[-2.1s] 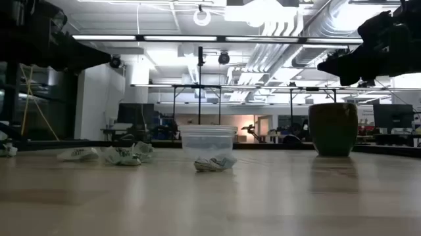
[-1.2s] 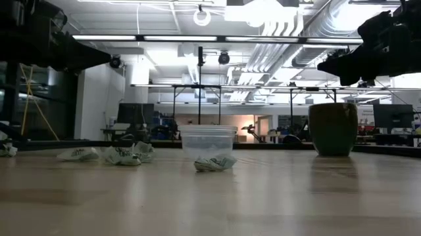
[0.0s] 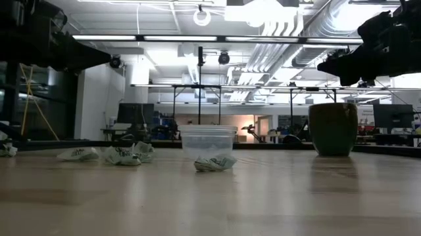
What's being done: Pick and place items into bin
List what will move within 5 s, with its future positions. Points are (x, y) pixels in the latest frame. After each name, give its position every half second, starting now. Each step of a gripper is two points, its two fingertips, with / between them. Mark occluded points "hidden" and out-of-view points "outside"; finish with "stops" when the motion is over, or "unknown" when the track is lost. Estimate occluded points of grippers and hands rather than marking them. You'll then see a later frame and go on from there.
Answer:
robot's left gripper: (110, 59)/(109, 57) (110, 59)/(109, 57) (110, 59)/(109, 57) (110, 60)/(110, 58) (110, 54)/(110, 50) (110, 52)/(110, 49) (110, 52)/(110, 49) (110, 57)/(110, 53) (110, 59)/(110, 56) stops
robot's right gripper: (319, 67)/(319, 67) (319, 67)/(319, 67) (318, 68)/(318, 68) (317, 69)/(317, 69) (309, 55)/(309, 61) (263, 60)/(269, 63) (217, 90)/(222, 92) (209, 117)/(211, 120) (209, 144)/(212, 143) (209, 147)/(211, 146) (209, 150)/(211, 149)

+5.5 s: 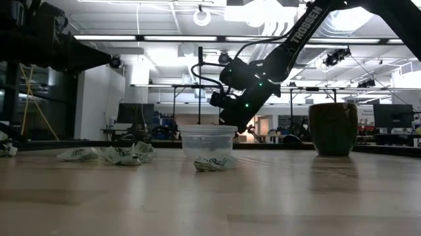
crumpled paper packet: (210, 148) (203, 128) (209, 105) (208, 150) (208, 151) (208, 151) hidden hidden (208, 151) stops
crumpled paper packet: (215, 163) (215, 163) (215, 163) (215, 163) (215, 163) (215, 163) (213, 163) (209, 158) (199, 123) (197, 111) (202, 127)
robot's right gripper: (210, 150)/(210, 149) (200, 129)/(200, 129) (209, 105)/(209, 105) (210, 117)/(208, 118) (201, 98)/(193, 106) (199, 117)/(186, 120) (210, 163)/(197, 158) (215, 169)/(208, 166) (181, 112)/(180, 112) (206, 118)/(204, 118) (148, 79)/(142, 86)

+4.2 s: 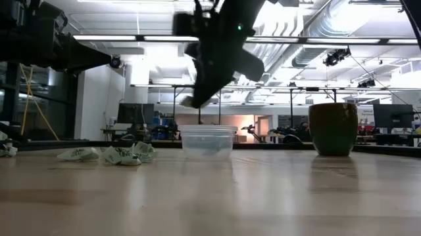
clear plastic container: (208, 142) (208, 142) (208, 142) (208, 142) (211, 142) (214, 142) stops
crumpled paper packet: (208, 151) (208, 151) (208, 151) (208, 151) (211, 151) (214, 151) stops
crumpled paper packet: (195, 102) (199, 118) (204, 133) (209, 148) (212, 148) (214, 148) stops
crumpled paper packet: (141, 155) (141, 155) (141, 155) (141, 155) (141, 144) (150, 128) (196, 110) (214, 135) (214, 145) stops
robot's right gripper: (195, 107)/(195, 107) (198, 115)/(195, 114) (140, 118)/(134, 118) (139, 148)/(135, 145) (148, 160)/(145, 157) (146, 118)/(146, 118) (211, 117)/(210, 117) (218, 122)/(216, 121) (148, 82)/(145, 90) (113, 117)/(119, 116) (117, 155)/(125, 152)

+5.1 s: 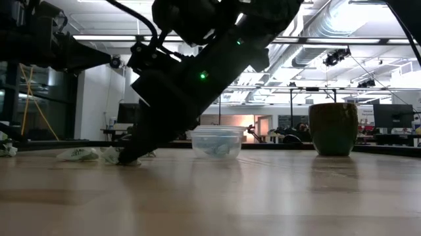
crumpled paper packet: (121, 157) (118, 132) (201, 106) (213, 132) (217, 142) stops
robot's left gripper: (110, 60)/(109, 58) (110, 60)/(109, 57) (110, 60)/(109, 58) (110, 60)/(109, 58) (110, 60)/(109, 58) (110, 60)/(109, 58) (110, 60)/(109, 58) (111, 62)/(108, 58) (115, 78)/(104, 66) (52, 127)/(40, 123) (14, 138)/(5, 139)
robot's right gripper: (121, 159)/(127, 156) (120, 132)/(120, 132) (204, 108)/(204, 108) (212, 119)/(211, 117) (190, 83)/(190, 84) (262, 61)/(262, 62) (311, 45)/(311, 45) (313, 72)/(313, 72) (315, 80)/(315, 80) (315, 83)/(315, 83) (316, 86)/(316, 86)

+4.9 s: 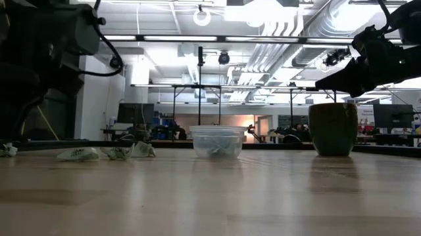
crumpled paper packet: (5, 151) (5, 151) (5, 150) (6, 149) (17, 111) (24, 88) hidden hidden hidden hidden hidden
robot's left gripper: (11, 138)/(1, 139) (9, 144)/outside (8, 151)/outside (1, 156)/outside (21, 131)/(20, 131) (28, 52)/(26, 50) outside outside (103, 122)/(93, 122) (93, 147)/(77, 147) (87, 157)/(73, 158)

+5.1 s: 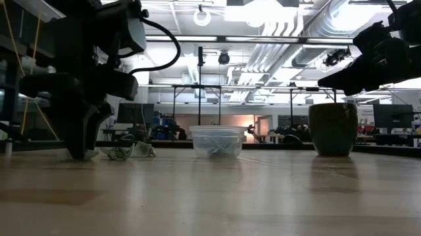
crumpled paper packet: (78, 155) (70, 123) hidden hidden hidden hidden hidden hidden hidden hidden hidden
crumpled paper packet: (118, 153) (118, 153) (118, 153) (118, 153) (118, 153) (118, 153) (118, 153) (118, 153) (112, 136) (108, 123) hidden
robot's left gripper: (86, 157)/(74, 158) (72, 124)/(70, 123) outside outside (135, 107)/(131, 102) (129, 133)/(121, 132) (121, 151)/(114, 152) (121, 151)/(117, 152) (118, 149)/(117, 149) (66, 81)/(65, 79) outside

